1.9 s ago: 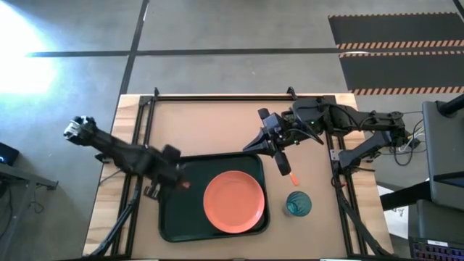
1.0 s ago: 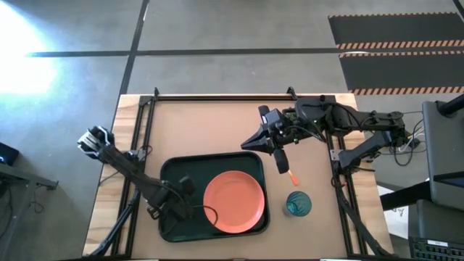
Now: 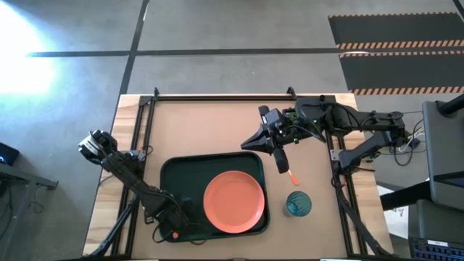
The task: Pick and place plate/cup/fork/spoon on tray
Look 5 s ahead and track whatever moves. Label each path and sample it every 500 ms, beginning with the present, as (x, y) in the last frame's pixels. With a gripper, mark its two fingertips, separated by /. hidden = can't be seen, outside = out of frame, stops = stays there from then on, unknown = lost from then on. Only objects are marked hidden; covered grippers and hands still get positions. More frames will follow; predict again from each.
robot's left gripper: (173, 216)/(173, 216) (173, 215)/(172, 216) (186, 194)/(183, 195) (186, 153)/(187, 155) (178, 134)/(178, 134) (179, 126)/(179, 127) stops
robot's right gripper: (242, 147)/(242, 147) (242, 147)/(242, 147) (244, 148)/(244, 148) (239, 162)/(239, 162) (244, 164)/(244, 164) (247, 160)/(247, 160) (234, 182)/(234, 182) (221, 193)/(221, 193) (217, 206)/(217, 206) (224, 191)/(224, 191) (242, 175)/(242, 175)

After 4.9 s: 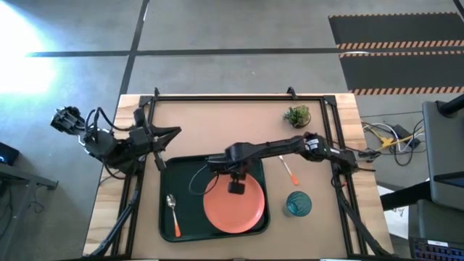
orange plate: (233, 202) (233, 202) (233, 202) (233, 202) (232, 202) (222, 205) (214, 206) stops
robot's right gripper: (240, 174)/(240, 174) (246, 170)/(246, 170) (258, 171)/(258, 171) (255, 174)/(255, 174) (259, 180)/(259, 180) (246, 185)/(246, 185) (247, 182)/(247, 182) (256, 167)/(256, 167) (276, 162)/(278, 159) (294, 183)/(298, 178) (305, 197)/(310, 192)

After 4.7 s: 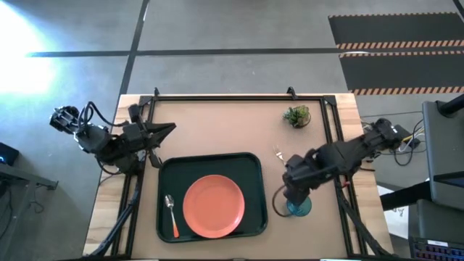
translucent blue cup: (298, 204) (298, 204) (292, 202) (286, 200) (279, 196) (268, 186) (258, 176) (254, 169) (254, 164) (250, 162) (247, 163)
robot's right gripper: (299, 191)/(304, 186) (308, 198)/(313, 192) (303, 201)/(308, 195) (301, 202)/(303, 199) (285, 187)/(285, 187) (270, 163)/(270, 163) (261, 159)/(261, 159) (255, 167)/(255, 167) (264, 158)/(264, 158) (254, 152)/(254, 152) (251, 154)/(251, 154)

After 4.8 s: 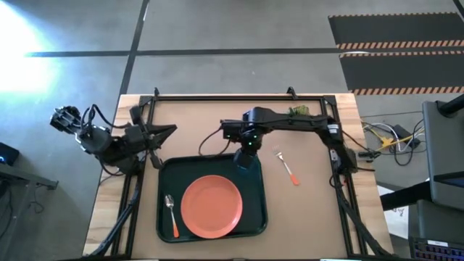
robot's right gripper: (250, 152)/(250, 152) (251, 154)/(251, 154) (249, 155)/(249, 155) (249, 155)/(249, 155) (248, 156)/(248, 155) (246, 154)/(248, 150) (245, 140)/(247, 136) (254, 156)/(256, 153) (271, 193)/(271, 193) (264, 208)/(264, 208) (285, 197)/(285, 197)

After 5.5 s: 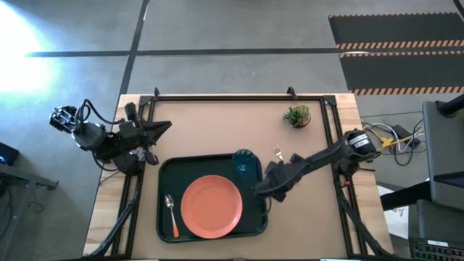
robot's right gripper: (289, 178)/(289, 178) (302, 167)/(302, 167) (278, 167)/(278, 167) (287, 169)/(287, 169) (288, 171)/(289, 170) (287, 171)/(292, 165) (286, 165)/(292, 160) (281, 168)/(287, 163) (280, 165)/(285, 160) (279, 166)/(284, 161) (281, 168)/(283, 167)

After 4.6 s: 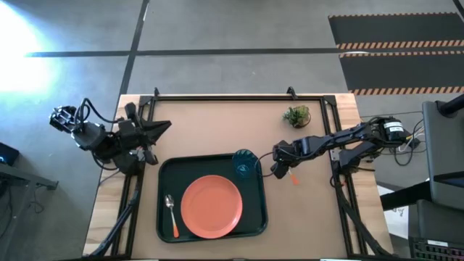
translucent blue cup: (244, 163) (244, 164) (244, 164) (244, 164) (244, 164) (236, 167) (241, 165) stops
orange-handled fork: (286, 165) (286, 167) (284, 167) (282, 154) (273, 168) (255, 185) (259, 188) (261, 194) (255, 202) stops
robot's right gripper: (278, 166)/(284, 162) (282, 168)/(282, 168) (281, 164)/(281, 164) (280, 153)/(280, 153) (270, 165)/(270, 165) (254, 183)/(254, 183) (257, 188)/(257, 188) (260, 194)/(260, 194) (252, 203)/(252, 203) stops

